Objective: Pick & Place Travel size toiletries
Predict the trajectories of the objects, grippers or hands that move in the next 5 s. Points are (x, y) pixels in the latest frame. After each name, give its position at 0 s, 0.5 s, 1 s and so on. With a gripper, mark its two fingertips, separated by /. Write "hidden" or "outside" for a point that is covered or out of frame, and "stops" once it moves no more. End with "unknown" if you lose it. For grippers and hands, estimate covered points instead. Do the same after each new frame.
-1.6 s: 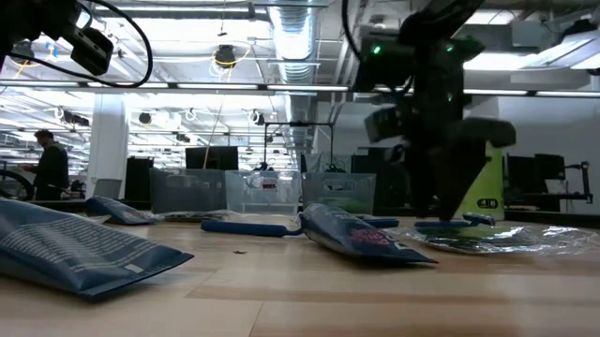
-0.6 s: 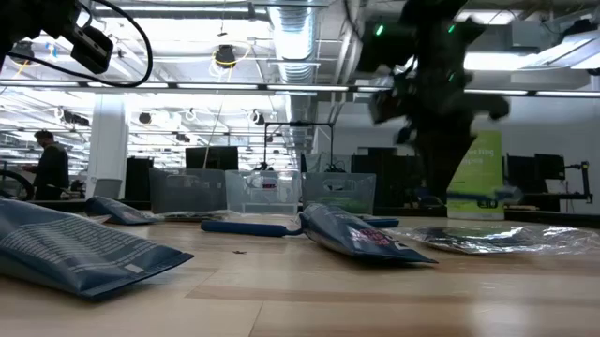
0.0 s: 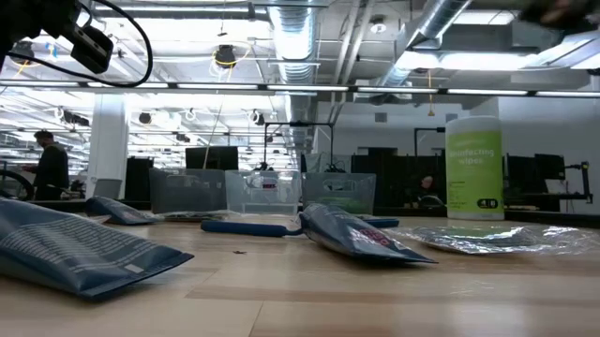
blue razor: (366, 223) (366, 223) (366, 223) (366, 223) (366, 223) (367, 223) (373, 223) (370, 200) (352, 142) (445, 37) hidden
robot's right gripper: outside outside outside outside (434, 54)/(425, 87) (370, 181)/(357, 180) (373, 234)/(358, 229) (355, 233)/(353, 232) (340, 147)/(339, 147) (435, 35)/(434, 36) outside

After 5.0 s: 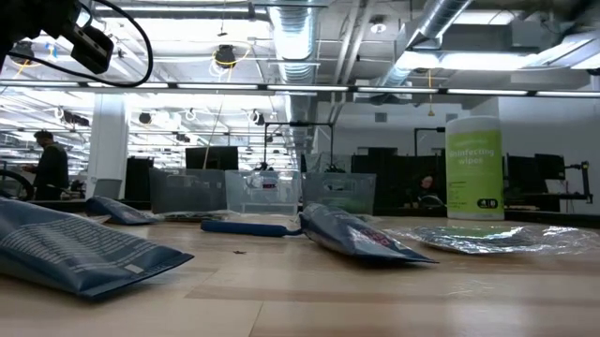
robot's right gripper: outside outside outside outside (407, 9)/(397, 52) (274, 44)/(276, 59) (236, 150)/(245, 155) (279, 227)/(285, 224) (273, 224)/(274, 223) (265, 223)/(267, 222) (269, 259)/(271, 254)

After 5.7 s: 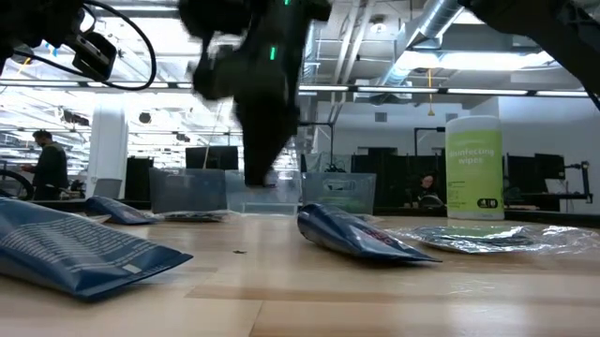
blue razor: (244, 178) (317, 29) hidden hidden hidden hidden hidden hidden hidden hidden hidden
robot's right gripper: (248, 187)/(248, 187) outside outside outside outside outside outside outside outside outside (504, 51)/(504, 51)

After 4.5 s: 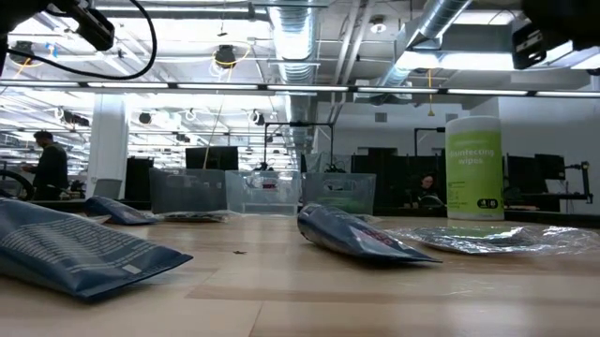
dark blue toiletry tube: (118, 212) (118, 212) (118, 212) (118, 212) (118, 212) (118, 212) (118, 212) (118, 210) (118, 209) (141, 183) (198, 120)
robot's left gripper: outside outside outside outside (162, 27)/(155, 13) (104, 128)/(91, 118) (118, 168)/(104, 161) (114, 210)/(105, 210) (120, 221)/(110, 223) (130, 203)/(127, 202) (200, 122)/(202, 114)
robot's right gripper: outside (504, 51)/(504, 51) (497, 65)/(497, 65) (481, 76)/(481, 76) stops

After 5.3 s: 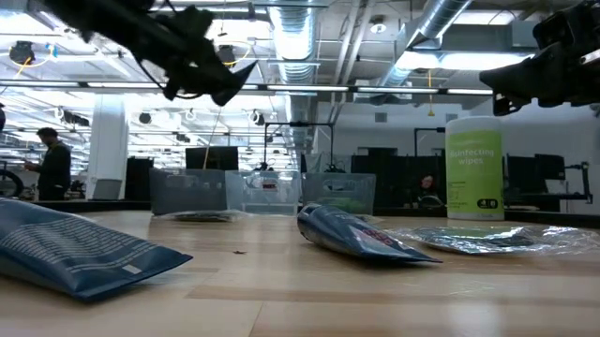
dark blue toiletry tube: (232, 82) (259, 120) (271, 149) (266, 178) (259, 206) (259, 206) (259, 206) (259, 206) hidden hidden (259, 206)
blue tube with pink lettering: (356, 236) (356, 236) (356, 236) (356, 236) (356, 236) (356, 236) (356, 236) (358, 236) (368, 235) (377, 235) (363, 123)
robot's left gripper: (235, 92)/(241, 85) (267, 113)/(274, 111) (269, 160)/(276, 160) (264, 156)/(280, 155) (305, 97)/(299, 81) (339, 119)/(296, 97) (352, 191)/(296, 181) (348, 241)/(297, 238) (336, 240)/(308, 238) (331, 239)/(308, 234) (343, 123)/(334, 115)

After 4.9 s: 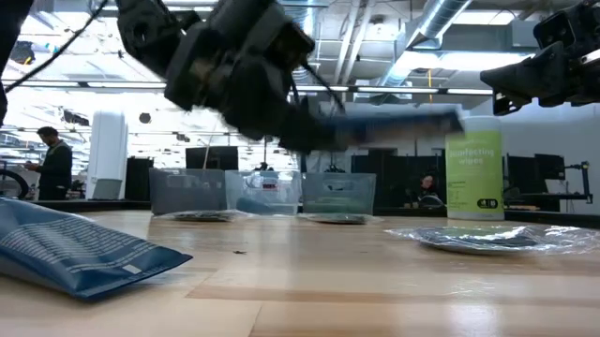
blue tube with pink lettering: (384, 128) (279, 100) (249, 139) hidden hidden hidden hidden hidden hidden hidden hidden
blue tube with white text: (69, 249) (69, 249) (69, 249) (69, 249) (69, 249) (69, 249) (69, 249) (72, 248) (116, 211) (247, 92) (258, 123)
robot's left gripper: (342, 146)/(326, 136) (277, 106)/(284, 104) (245, 142)/(253, 139) (247, 155)/(261, 152) (226, 86)/(209, 61) (116, 96)/(20, 50) (80, 182)/outside (75, 246)/outside (76, 221)/(18, 216) (258, 92)/(260, 86) (249, 134)/(257, 134)

